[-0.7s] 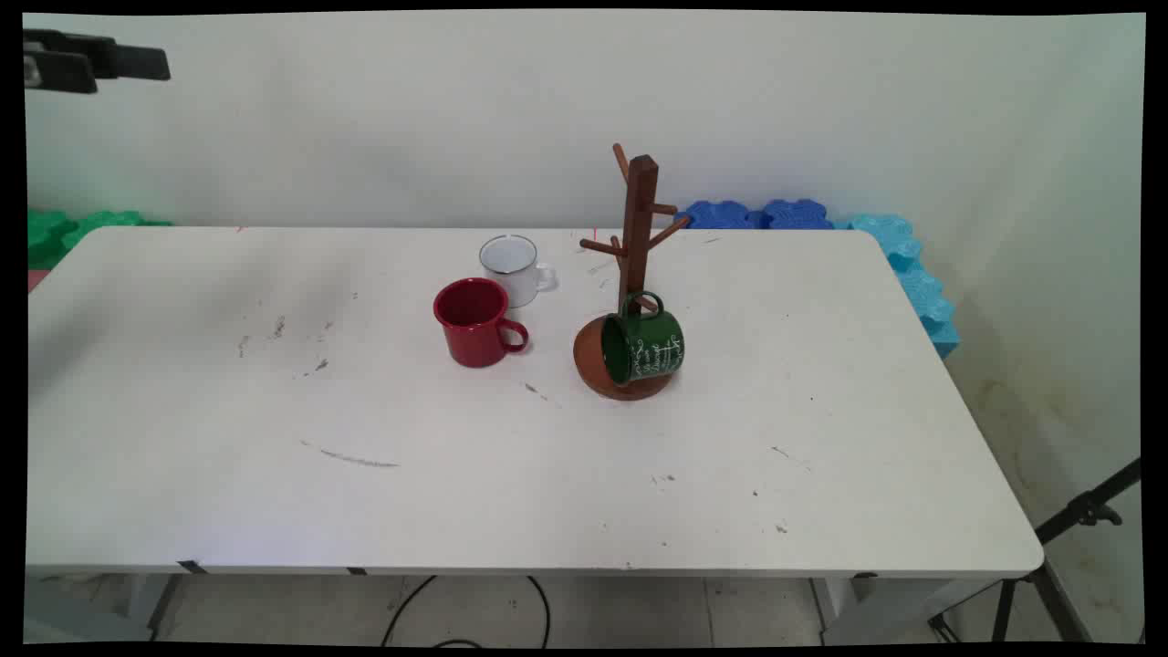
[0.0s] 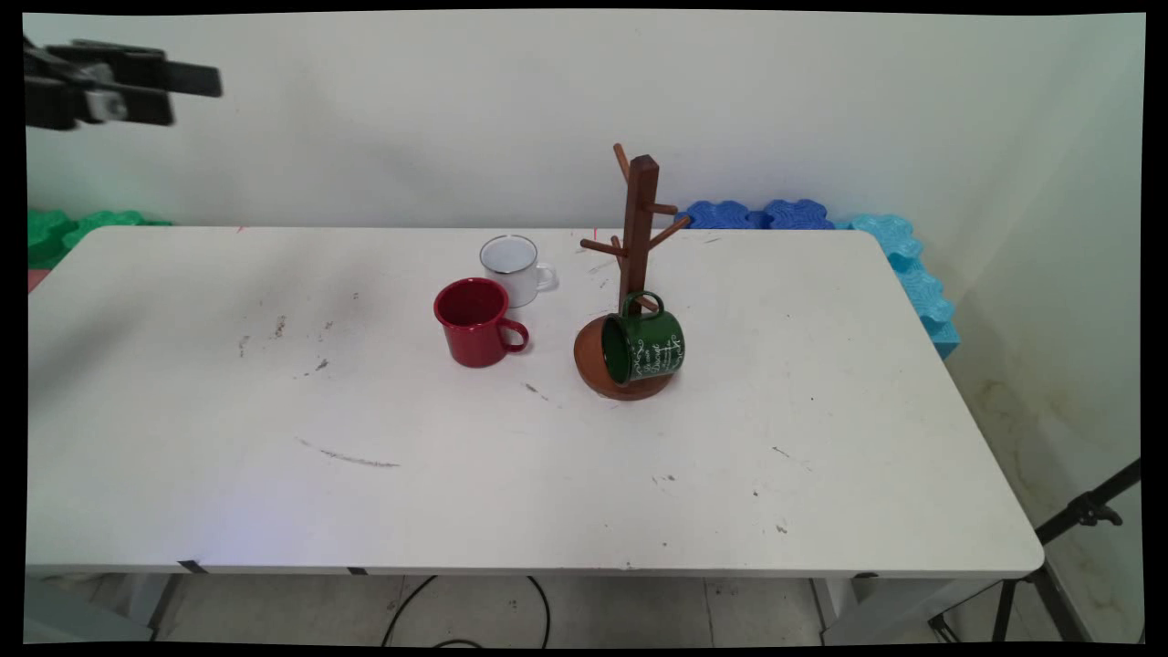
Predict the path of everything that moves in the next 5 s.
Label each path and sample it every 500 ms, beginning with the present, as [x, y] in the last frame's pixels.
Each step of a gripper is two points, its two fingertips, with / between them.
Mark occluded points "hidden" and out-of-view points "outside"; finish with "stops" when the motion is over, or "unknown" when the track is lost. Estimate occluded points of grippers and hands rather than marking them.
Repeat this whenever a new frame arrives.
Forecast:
black robot gripper: [221, 82]/[172, 110] [336, 154]/[313, 194] [450, 226]/[454, 279] [511, 266]/[522, 315] [564, 302]/[579, 343] [609, 331]/[627, 365] [624, 336]/[641, 368] [638, 341]/[658, 371] [649, 343]/[675, 372] [657, 348]/[679, 370] [663, 357]/[676, 367]

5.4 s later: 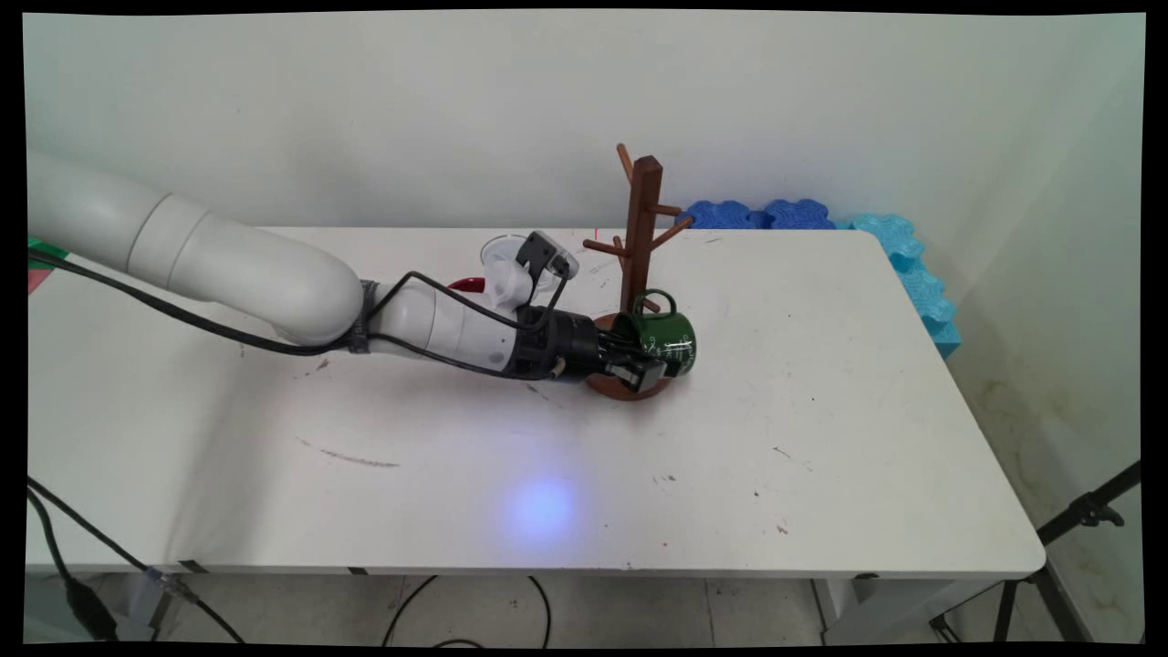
green patterned mug: [655, 338] [661, 339] [661, 347] [641, 374] [571, 369] [514, 361] [471, 361] [455, 365] [463, 380] [481, 390] [491, 394]
black robot gripper: [666, 356]/[677, 365] [669, 357]/[678, 366] [667, 368]/[674, 379] [643, 396]/[648, 407] [567, 393]/[569, 405] [506, 387]/[503, 401] [462, 385]/[456, 399] [448, 386]/[441, 401] [458, 401]/[451, 415] [474, 409]/[470, 422] [484, 411]/[480, 425]

